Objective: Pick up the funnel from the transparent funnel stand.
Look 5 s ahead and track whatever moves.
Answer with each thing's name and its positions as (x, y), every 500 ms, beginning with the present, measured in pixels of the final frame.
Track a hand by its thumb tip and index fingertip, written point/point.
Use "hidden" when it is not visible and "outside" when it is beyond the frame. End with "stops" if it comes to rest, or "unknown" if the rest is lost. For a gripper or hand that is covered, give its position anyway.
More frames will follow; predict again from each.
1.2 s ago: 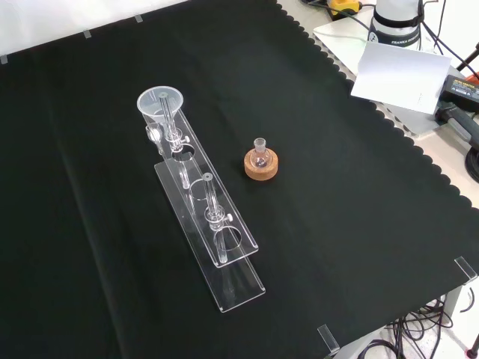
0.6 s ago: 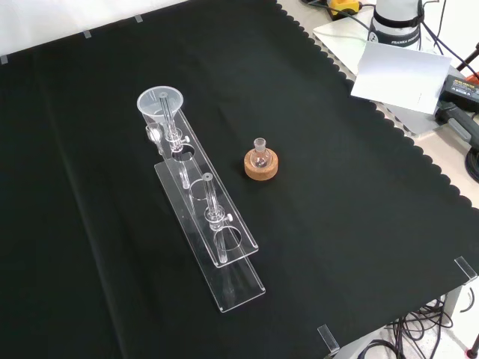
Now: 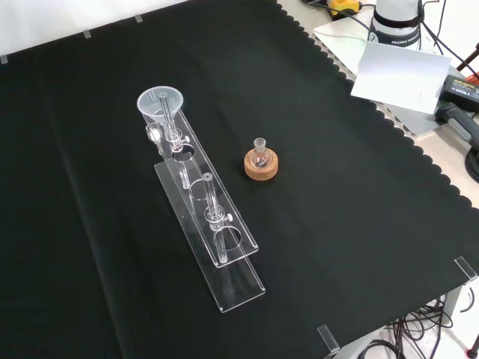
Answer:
white five-fingered robot hand: outside outside outside (196, 25)/(135, 20) (204, 50)/(137, 49) (207, 77)/(136, 77) (205, 89)/(130, 88) (206, 100)/(131, 102) (205, 108)/(132, 113) (201, 110)/(128, 115) (196, 111)/(125, 118)

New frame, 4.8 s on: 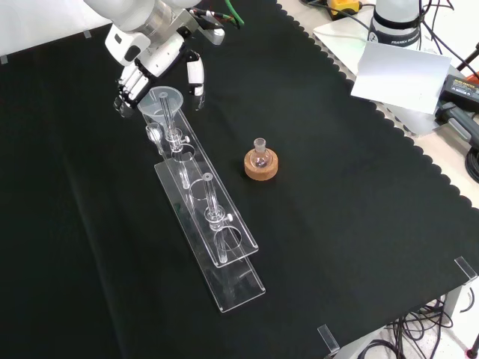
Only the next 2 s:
translucent plastic funnel: (160, 111) (160, 111) (163, 111) (166, 101) (173, 79)
white five-fingered robot hand: (198, 109)/(125, 116) (195, 113)/(125, 120) (189, 111)/(133, 120) (190, 105)/(138, 106) (199, 87)/(142, 83)

